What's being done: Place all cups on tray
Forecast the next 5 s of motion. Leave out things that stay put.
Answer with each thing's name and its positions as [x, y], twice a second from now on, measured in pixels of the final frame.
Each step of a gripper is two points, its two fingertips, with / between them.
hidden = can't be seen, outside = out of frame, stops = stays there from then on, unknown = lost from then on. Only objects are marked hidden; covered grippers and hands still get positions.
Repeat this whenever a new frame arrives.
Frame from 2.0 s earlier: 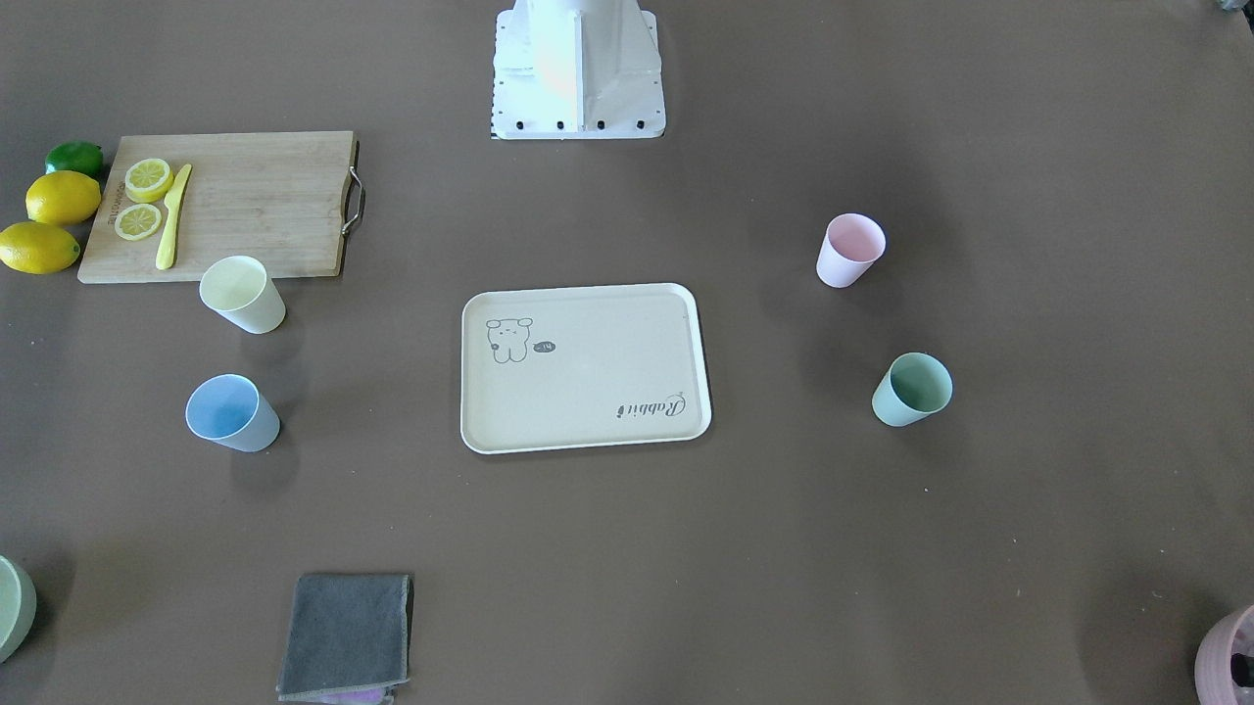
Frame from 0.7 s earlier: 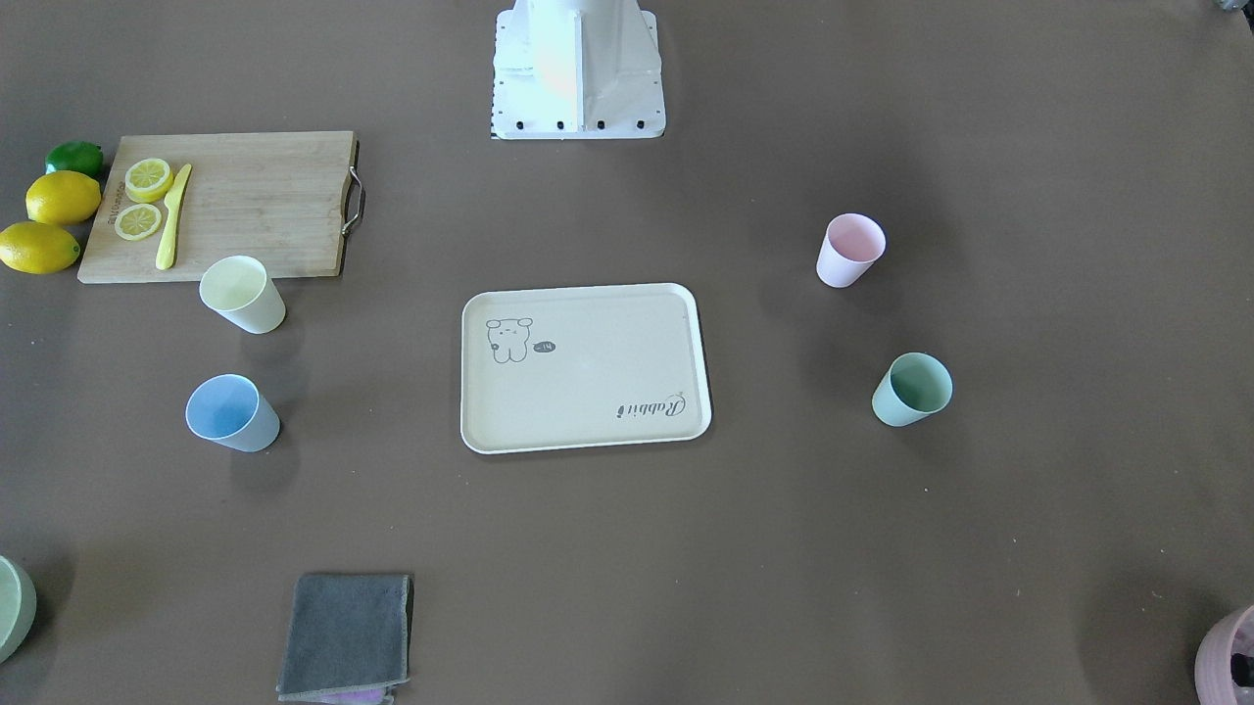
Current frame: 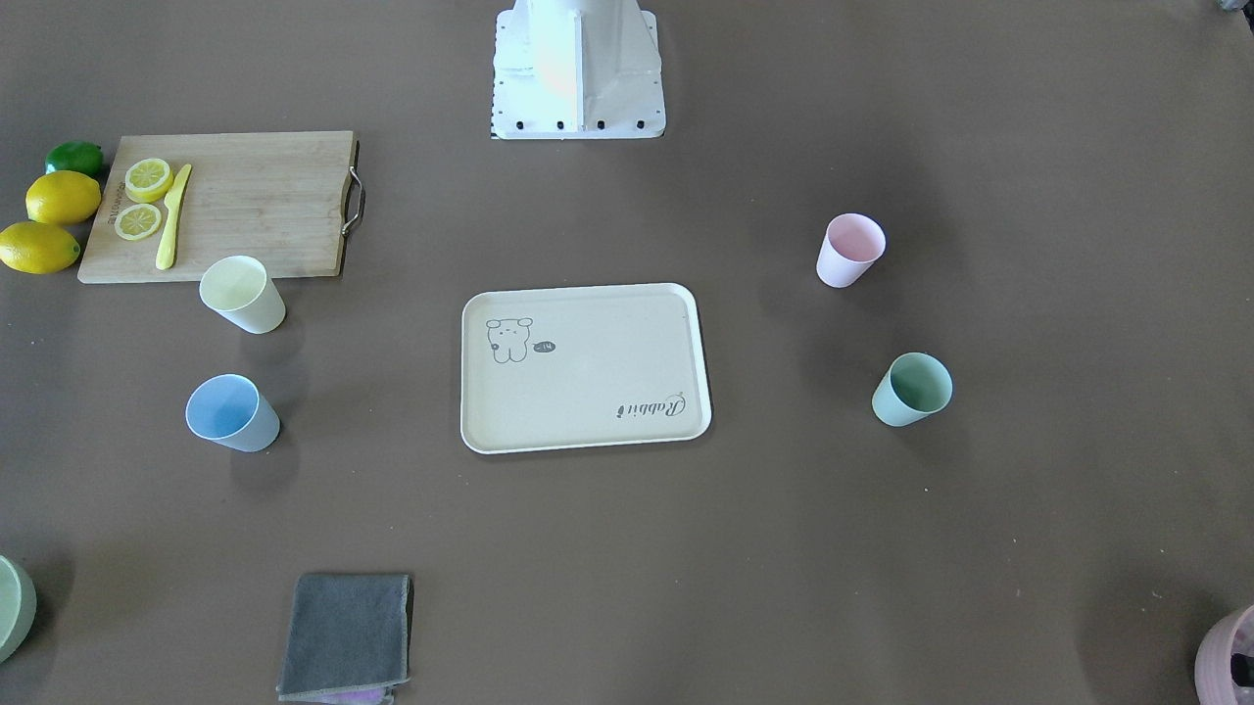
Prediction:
pale yellow cup: [241, 294] [241, 294] [241, 294] [241, 294] [241, 294] [241, 294] [241, 294] [249, 293] [296, 290] [355, 289] [445, 294]
robot's left gripper: outside outside outside outside outside outside outside outside outside outside/[1240, 290] [1156, 284]/[1086, 285]
robot's right gripper: outside outside outside [3, 292]/outside [174, 297]/[98, 294] [213, 278]/[143, 278] [229, 284]/[160, 281] [238, 289]/[204, 288] [251, 287]/[249, 287] [335, 285]/[332, 285] [427, 292]/[425, 292]

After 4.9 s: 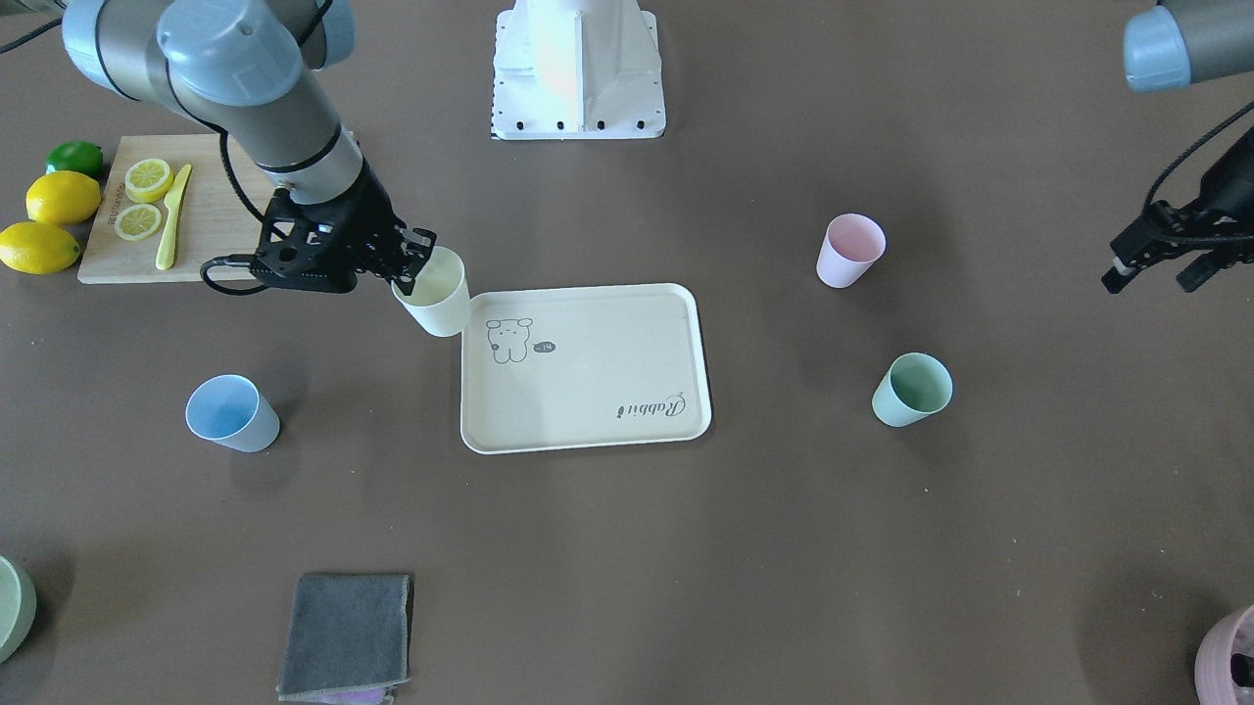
pale yellow cup: [433, 292] [500, 304] [509, 311] [514, 316] stops
pink cup: [850, 249] [850, 249] [850, 249] [850, 249] [850, 249] [850, 249] [849, 246] [846, 242] [815, 243] [770, 245] [724, 248]
robot's left gripper: [1178, 286]/[1107, 287] [1108, 271]/[1039, 271] [1069, 240]/[1002, 239] [1039, 229]/[973, 227] [975, 211]/[911, 213] [934, 228]/[873, 230] [899, 243]/[859, 243] [872, 254]/[867, 254] [861, 242]/[859, 242] [786, 246]/[784, 246] [741, 251]/[739, 251]
robot's right gripper: [412, 289]/[410, 289] [478, 302]/[475, 302] [495, 311]/[493, 311] [514, 319]/[483, 316] [510, 326]/[439, 317] [471, 330]/[397, 319] [408, 340]/[331, 328] [343, 347]/[264, 336] [244, 363]/[161, 356] [194, 400]/[111, 393] [213, 426]/[135, 422]

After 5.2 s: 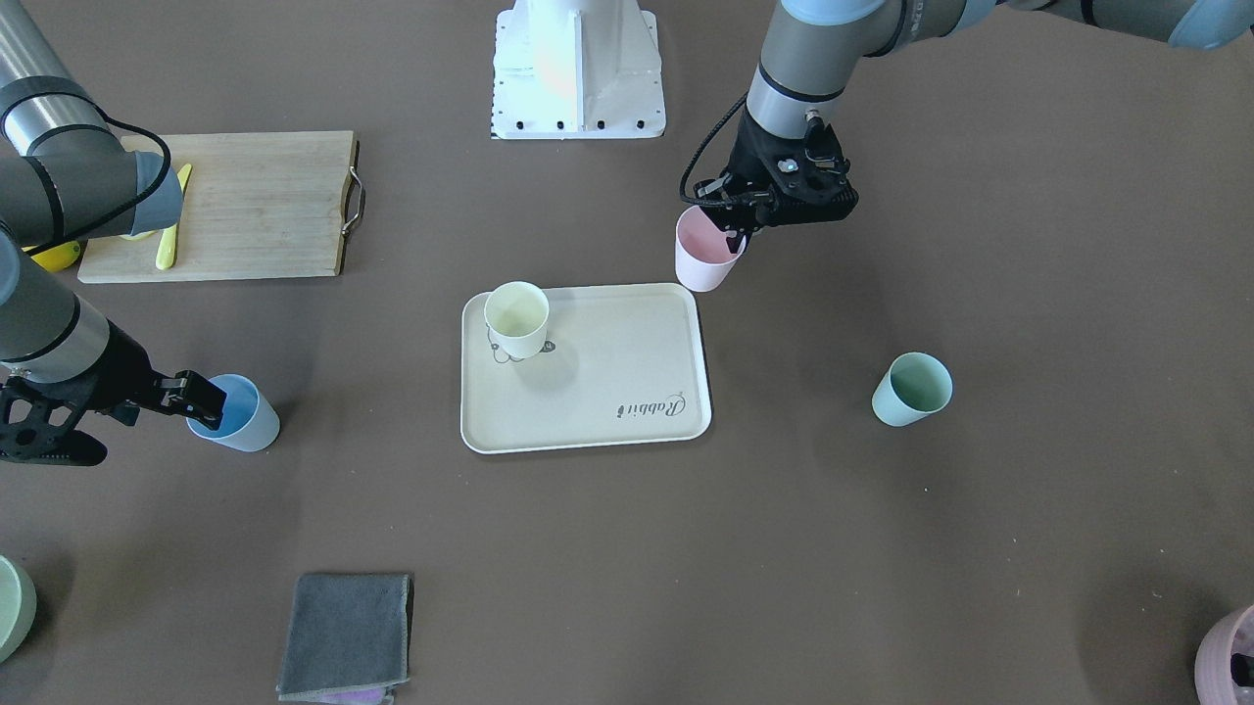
pink cup: [707, 249] [689, 245] [677, 263] [665, 283] [654, 304] stops
blue cup: [233, 413] [233, 413] [231, 411] [228, 408] [226, 406] [279, 377] [339, 347] [434, 359] [486, 382] [513, 391] [523, 387]
robot's left gripper: [736, 249]/[735, 249] [719, 245]/[716, 245] [698, 252]/[696, 252] [683, 278]/[681, 279] [680, 301]/[678, 302] [689, 303]/[661, 306] [732, 279]/[662, 283] [833, 303]/[755, 302] [969, 341]/[885, 332] [1035, 360]/[951, 350] [1032, 375]/[954, 367]
robot's right gripper: [217, 423]/[139, 420] [234, 415]/[158, 412] [228, 415]/[181, 414] [219, 414]/[202, 414] [204, 410]/[201, 410] [211, 371]/[208, 371] [315, 347]/[312, 347] [414, 356]/[411, 355] [471, 392]/[468, 392] [495, 387]/[492, 387] [511, 382]/[504, 381]

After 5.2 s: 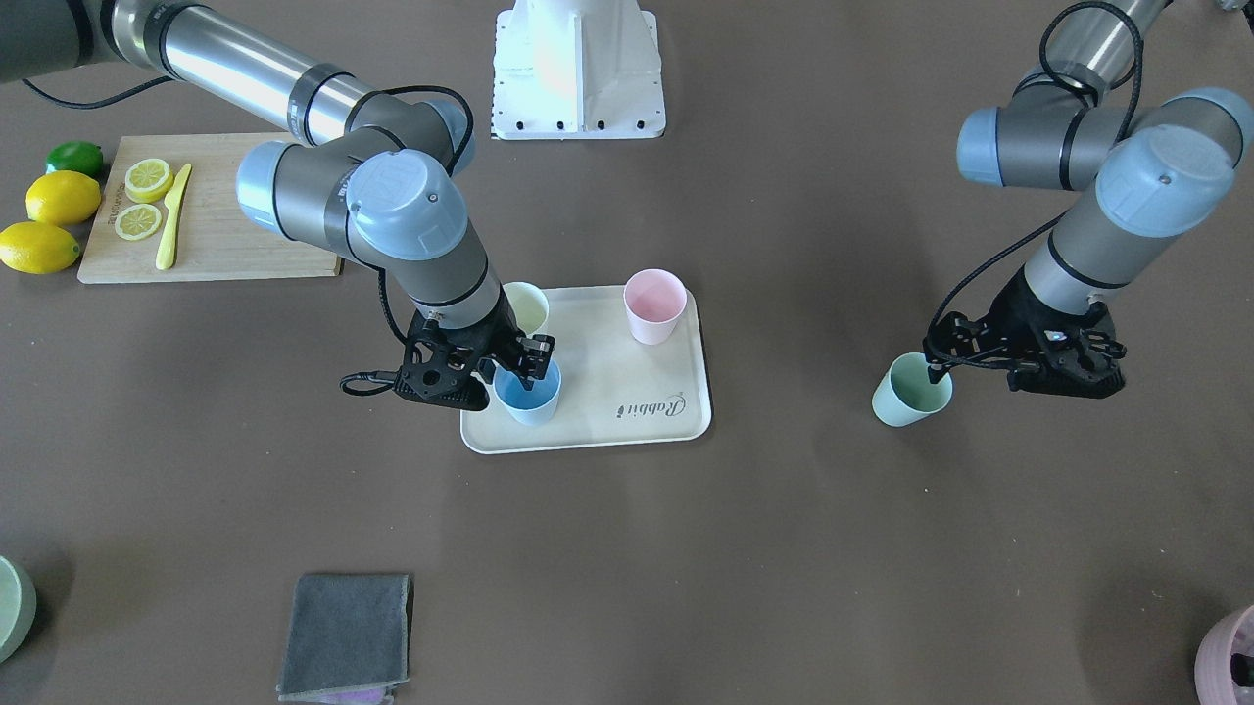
green cup: [911, 390] [911, 390] [899, 386] [846, 374] [756, 369] [692, 377] [661, 380] stops
robot's left gripper: [1009, 384]/[935, 377] [978, 389]/[915, 384] [935, 390]/[904, 386] [877, 382]/[875, 382] [760, 367]/[758, 367] [700, 368]/[698, 368] [689, 387]/[686, 387] [690, 383]/[672, 383] [730, 365]/[662, 365] [890, 336]/[807, 330] [1148, 335]/[1067, 340]
robot's right gripper: [529, 384]/[496, 379] [537, 393]/[463, 381] [500, 398]/[422, 383] [402, 391]/[320, 378] [292, 406]/[208, 398] [235, 404]/[150, 399] [214, 403]/[128, 399] [193, 404]/[107, 401] [137, 393]/[50, 392] [25, 348]/outside outside

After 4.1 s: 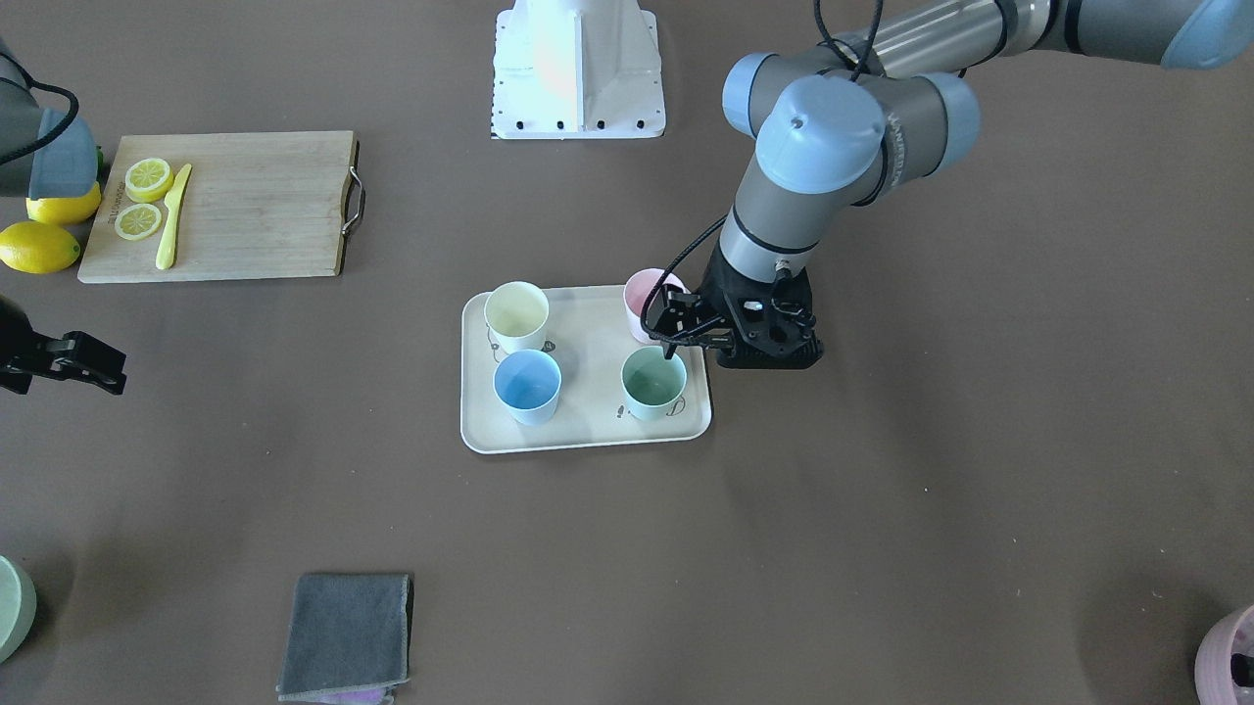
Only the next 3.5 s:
robot's left gripper: [746, 357]/[671, 355] [934, 336]/[849, 332] [1184, 333]/[1107, 339] outside/[1252, 321] outside outside stops
robot's right gripper: [121, 387]/[34, 387] [0, 338]/outside outside outside outside outside stops

